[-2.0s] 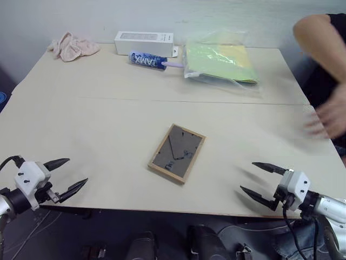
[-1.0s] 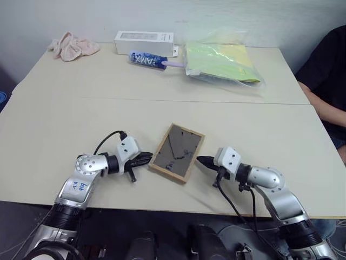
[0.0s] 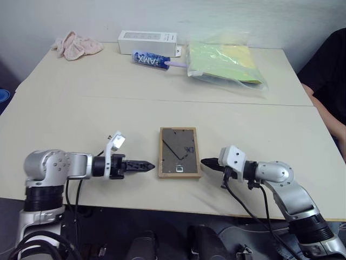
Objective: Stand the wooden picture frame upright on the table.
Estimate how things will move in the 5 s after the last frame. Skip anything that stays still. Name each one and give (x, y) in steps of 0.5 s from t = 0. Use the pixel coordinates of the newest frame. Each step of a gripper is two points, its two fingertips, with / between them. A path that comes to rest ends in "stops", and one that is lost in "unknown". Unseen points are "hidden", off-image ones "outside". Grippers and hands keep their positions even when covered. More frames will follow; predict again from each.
wooden picture frame: (180, 153) (179, 152) (174, 146) (171, 141) (173, 142) (167, 135) (170, 145) (171, 146) (170, 145) (168, 149) (167, 148)
left gripper: (153, 167)/(155, 166) (167, 165)/(170, 161) (168, 162)/(172, 160) (164, 161)/(166, 162) (164, 161)/(167, 163) (161, 155)/(163, 155) (162, 162)/(164, 160) (162, 162)/(165, 160) (154, 158)/(158, 148) (159, 157)/(163, 151) (162, 157)/(165, 155)
right gripper: (201, 160)/(201, 161) (199, 161)/(199, 162) (197, 150)/(194, 157) (193, 137)/(187, 154) (174, 138)/(169, 163) (205, 125)/(198, 154) (195, 121)/(188, 148) (184, 130)/(183, 143) stops

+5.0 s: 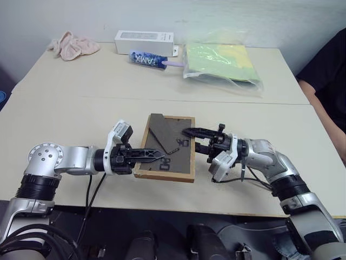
wooden picture frame: (167, 148) (159, 137) (168, 144) (166, 144) (166, 145) (167, 144) (157, 148) (163, 152) (161, 145) (207, 98) (215, 105)
left gripper: (162, 157)/(165, 155) (155, 148)/(158, 148) (162, 155)/(165, 155) (161, 155)/(164, 156) (161, 156)/(163, 157) (161, 153)/(163, 153) (151, 154)/(154, 153) (156, 155)/(159, 154) (154, 152)/(158, 143) (125, 118)/(137, 139) (135, 129)/(143, 153)
right gripper: (182, 131)/(181, 144) (217, 129)/(210, 157) (173, 128)/(167, 152) (173, 132)/(166, 153) (171, 137)/(163, 160) (177, 137)/(173, 166) (207, 115)/(197, 147) (184, 130)/(180, 152) (177, 134)/(176, 145) (212, 110)/(206, 119) (218, 115)/(212, 119)

